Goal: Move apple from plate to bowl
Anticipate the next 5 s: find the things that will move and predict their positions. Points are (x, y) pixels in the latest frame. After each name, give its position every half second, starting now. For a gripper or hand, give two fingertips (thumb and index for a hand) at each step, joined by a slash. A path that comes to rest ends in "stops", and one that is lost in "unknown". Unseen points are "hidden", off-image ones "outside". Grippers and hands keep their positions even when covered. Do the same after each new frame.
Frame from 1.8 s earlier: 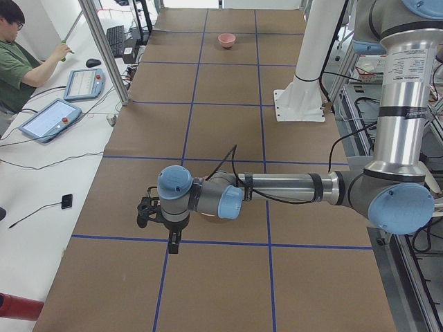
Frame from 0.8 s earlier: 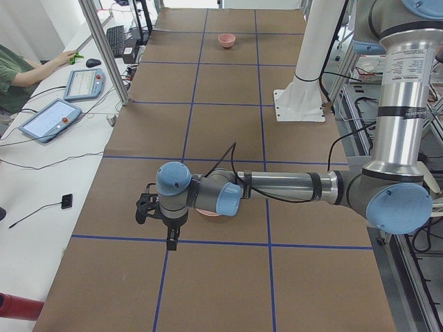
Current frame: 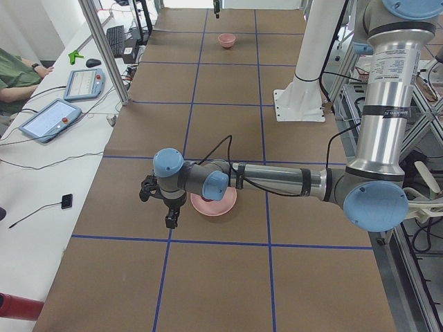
small pink bowl: (226, 40) (226, 40) (226, 40) (226, 40) (225, 40) (221, 38) (214, 35) (208, 32) (205, 37) (203, 41) (203, 45)
hand on the left: (47, 71)/(52, 72) (38, 68)/(44, 70) (32, 66)/(39, 68) (32, 65)/(40, 67) (29, 65)/(35, 68) (27, 66)/(32, 70) stops
hand on the right: (48, 71)/(54, 68) (42, 71)/(48, 72) (38, 71)/(44, 74) (39, 71)/(45, 73) (36, 75)/(40, 80) (34, 78)/(37, 85) stops
robot's left gripper: (175, 225)/(182, 204) (170, 217)/(176, 196) (169, 212)/(174, 190) (171, 206)/(175, 184) (175, 197)/(179, 176) (181, 193)/(184, 173) (186, 193)/(189, 175) (190, 195)/(193, 177) (196, 196)/(198, 179) (201, 198)/(203, 181) (205, 202)/(208, 184)
robot's right gripper: (218, 20)/(216, 16) (220, 30)/(217, 26) (224, 36)/(220, 33) (227, 41)/(223, 38) (225, 41)/(225, 41) (221, 35)/(220, 35) (214, 31)/(214, 31) (208, 32)/(208, 32) (204, 32)/(204, 32) (204, 40)/(204, 40) (205, 45)/(205, 45)

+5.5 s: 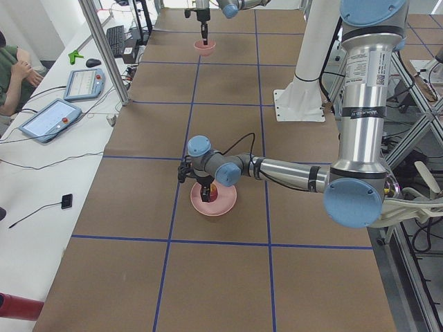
red apple: (208, 192) (216, 184) (213, 168) (208, 153) (206, 149) (204, 144) (203, 128) (201, 112) (200, 95) (200, 89) (199, 89)
small pink bowl: (204, 48) (207, 50) (201, 66) (195, 80) hidden hidden hidden hidden (199, 99) stops
robot's left gripper: (207, 201)/(210, 185) (215, 192)/(217, 177) (211, 170)/(213, 157) (206, 160)/(208, 146) (204, 153)/(205, 139) (203, 152)/(205, 139) (202, 149)/(203, 136) (199, 129)/(199, 117) (200, 101)/(199, 90) (201, 89)/(199, 80) (200, 93)/(198, 84)
robot's right gripper: (206, 46)/(206, 46) (208, 49)/(208, 49) (207, 62)/(207, 62) (194, 82)/(194, 82) (197, 91)/(197, 91) (200, 94)/(200, 94) (198, 94)/(198, 91) (189, 77)/(191, 70) (189, 54)/(191, 46) (188, 42)/(190, 34) (187, 33)/(189, 25)

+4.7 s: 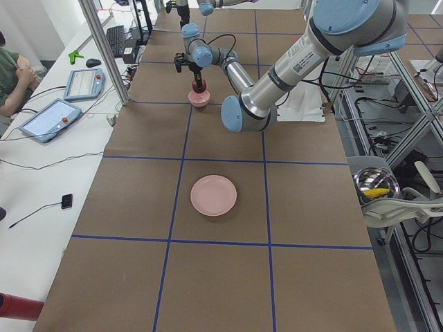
red apple: (199, 86) (199, 91) (199, 97) (199, 97) hidden hidden hidden (199, 97) stops
robot's left gripper: (200, 91)/(198, 82) (200, 96)/(198, 87) (200, 101)/(198, 92) (199, 99)/(197, 88) (187, 106)/(188, 94) (175, 136)/(180, 122) (173, 187)/(178, 168) (178, 223)/(182, 201) (179, 240)/(182, 216) (178, 235)/(182, 212) (178, 233)/(183, 210)
robot's right gripper: (187, 37)/(189, 29) (187, 31)/(189, 23) (187, 29)/(189, 22) (187, 27)/(189, 20) (193, 24)/(194, 17) (202, 17)/(203, 10) (206, 11)/(207, 5) (206, 7)/(207, 1) (208, 7)/(210, 1) (212, 5)/outside (213, 6)/outside

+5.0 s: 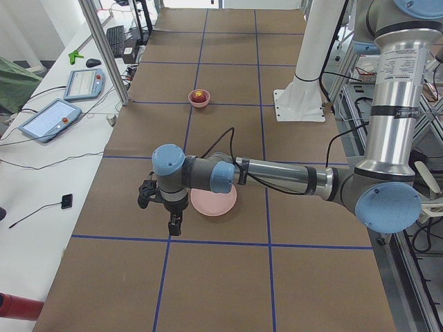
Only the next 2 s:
robot's left gripper: (178, 233)/(183, 210) (182, 236)/(186, 213) (184, 239)/(188, 216) stops

